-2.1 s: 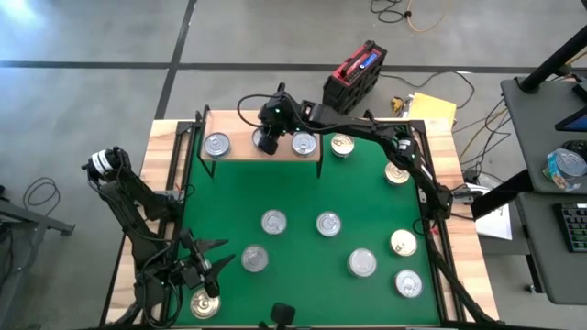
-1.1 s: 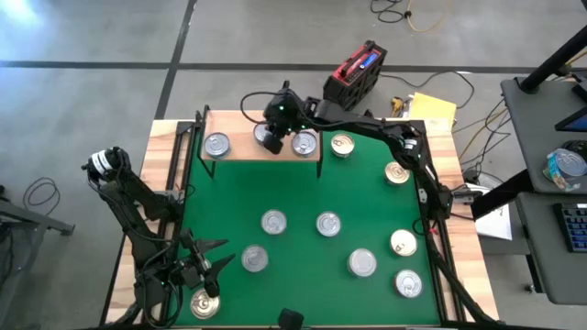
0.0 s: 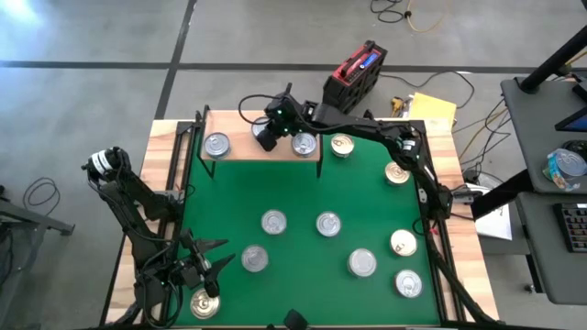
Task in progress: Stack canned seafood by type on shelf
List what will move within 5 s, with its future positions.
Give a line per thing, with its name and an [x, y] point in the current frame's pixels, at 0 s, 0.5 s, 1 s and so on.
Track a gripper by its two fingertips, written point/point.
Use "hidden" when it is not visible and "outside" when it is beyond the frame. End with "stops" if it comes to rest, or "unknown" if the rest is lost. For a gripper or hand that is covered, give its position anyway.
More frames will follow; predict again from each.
robot's right gripper: [265, 128]/[265, 128] [272, 132]/[272, 132] [267, 137]/[267, 137] [262, 138]/[262, 138] [254, 132]/[254, 132] [266, 125]/[266, 125] [270, 128]/[270, 128] [277, 129]/[277, 129] [278, 135]/[278, 135] [276, 142]/[276, 142] [274, 142]/[274, 142]

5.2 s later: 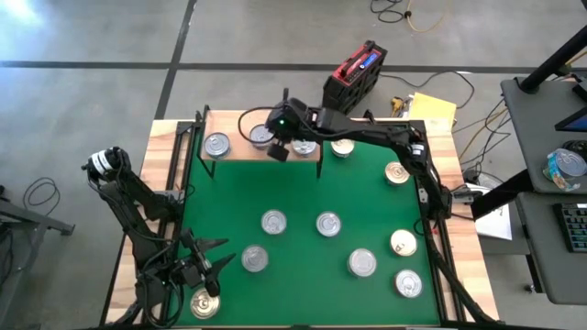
robot's right gripper: [274, 130]/[274, 130] [271, 131]/[271, 131] [274, 136]/[274, 136] [271, 142]/[271, 142] [268, 145]/[268, 145] [267, 143]/[267, 143] [263, 146]/[263, 145] [263, 142]/[263, 142] [264, 135]/[265, 135] [265, 130]/[265, 130] [265, 130]/[265, 130]

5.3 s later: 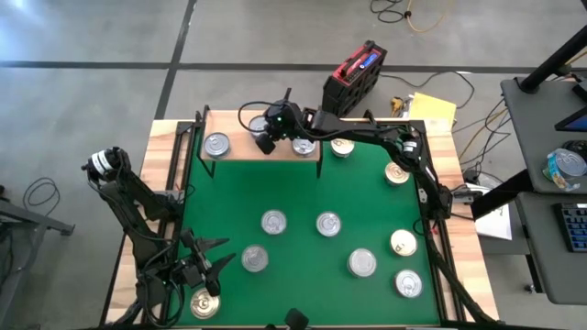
robot's left gripper: [230, 241]/[236, 253] [230, 241]/[236, 253] [230, 240]/[236, 253] [230, 241]/[236, 254] [231, 240]/[236, 254] [254, 222]/[260, 235] [261, 183]/[261, 183] [261, 157]/[261, 157] [262, 147]/[262, 147] [264, 140]/[264, 140] [261, 136]/[261, 136]
robot's right gripper: [266, 128]/[266, 128] [268, 126]/[268, 126] [264, 122]/[264, 122] [268, 144]/[268, 143] [297, 183]/[297, 183] [318, 195]/[318, 194] [322, 195]/[322, 195] stops

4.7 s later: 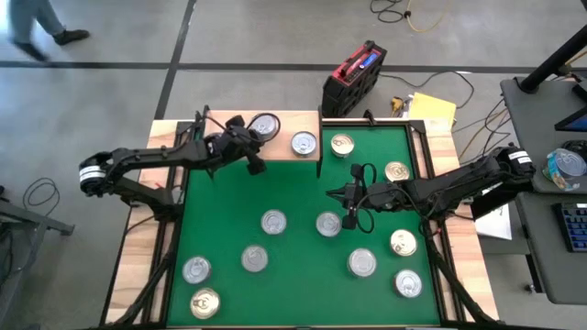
robot's left gripper: [262, 138]/[262, 138] [261, 136]/[261, 136] [260, 134]/[260, 134] [260, 132]/[260, 132] [258, 126]/[258, 126] [258, 142]/[258, 142] [260, 204]/[260, 204] [256, 240]/[256, 240] [254, 272]/[254, 272] [257, 277]/[257, 277] [267, 273]/[267, 273]
robot's right gripper: [325, 193]/[325, 193] [325, 193]/[325, 193] [325, 193]/[325, 193] [325, 193]/[325, 193] [326, 193]/[326, 193] [326, 193]/[326, 193] [324, 192]/[324, 192] [312, 218]/[312, 218] [321, 241]/[321, 241] [343, 259]/[343, 259] [379, 263]/[379, 263]

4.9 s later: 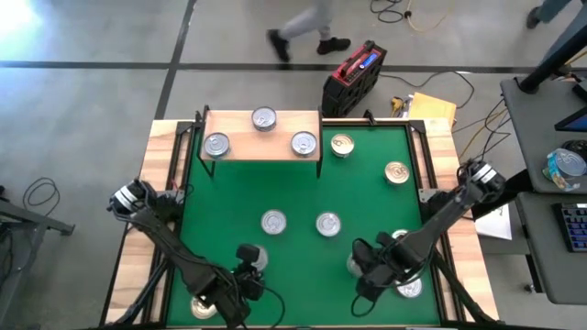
robot's left gripper: [263, 273]/[263, 273] [276, 271]/[276, 271] [279, 255]/[279, 255] [273, 251]/[273, 251] [289, 251]/[289, 251] [307, 255]/[307, 255] [313, 252]/[313, 252] [311, 250]/[311, 250] [269, 226]/[269, 226] [271, 230]/[271, 230] [275, 240]/[275, 240]
robot's right gripper: [367, 269]/[367, 269] [383, 254]/[383, 254] [373, 238]/[373, 238] [372, 242]/[372, 242] [372, 256]/[377, 246] [373, 262]/[384, 250] [372, 265]/[384, 254] stops

